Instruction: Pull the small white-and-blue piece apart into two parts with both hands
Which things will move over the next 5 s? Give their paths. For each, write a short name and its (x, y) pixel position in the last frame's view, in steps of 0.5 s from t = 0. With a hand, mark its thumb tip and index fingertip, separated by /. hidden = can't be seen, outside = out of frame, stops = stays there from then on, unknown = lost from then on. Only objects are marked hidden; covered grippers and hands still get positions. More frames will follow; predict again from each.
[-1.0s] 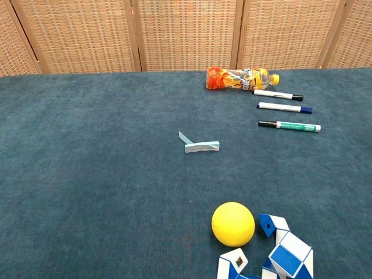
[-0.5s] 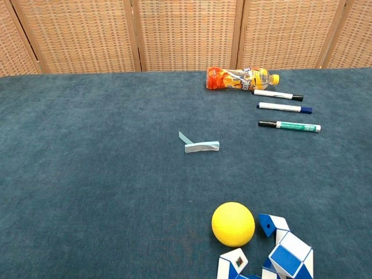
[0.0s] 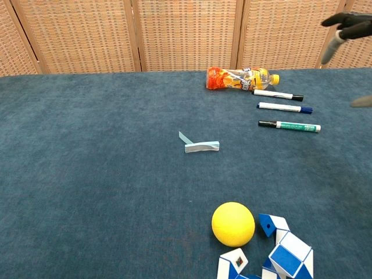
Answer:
small white-and-blue sticky note pad: (202, 146) (202, 146) (202, 146) (202, 146) (202, 146) (201, 146) (199, 139) (196, 123) (195, 117) (184, 115) (178, 113)
thin light-blue paper strip: (186, 138) (186, 138) (186, 138) (186, 138) (186, 138) (186, 138) (183, 134) (176, 117) (175, 111) (164, 108) (158, 105)
left robot hand: outside outside outside outside outside outside outside outside (57, 90)/(77, 35) (119, 105)/(135, 67) (148, 111)/(158, 87)
right robot hand: (351, 105)/(323, 63) (264, 115)/(253, 94) (220, 131)/(215, 119) (210, 141)/(205, 130) (207, 148)/(203, 137) (207, 148)/(206, 141) (205, 138)/(205, 135) (202, 121)/(201, 118) (202, 116)/(201, 112) (190, 114)/(190, 110) (184, 112)/(184, 108)

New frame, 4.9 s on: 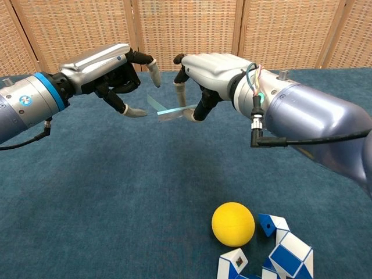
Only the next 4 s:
small white-and-blue sticky note pad: (177, 113) (179, 112) (180, 110) (181, 109) (184, 104) (206, 105) (205, 142) (195, 144) (195, 144)
thin light-blue paper strip: (158, 105) (160, 104) (162, 103) (162, 101) (159, 98) (97, 92) (72, 115) (74, 135) (74, 135)
left robot hand: (146, 113)/(158, 86) (155, 103)/(160, 89) (157, 101)/(158, 94) (157, 99)/(156, 95) (151, 98)/(149, 95) (89, 94)/(87, 91) (50, 103)/(59, 67) (14, 91)/(20, 24) outside
right robot hand: (184, 113)/(184, 108) (185, 111)/(185, 107) (186, 110)/(186, 106) (188, 108)/(188, 104) (192, 105)/(191, 100) (212, 103)/(210, 99) (229, 117)/(214, 73) (264, 98)/(248, 38) outside

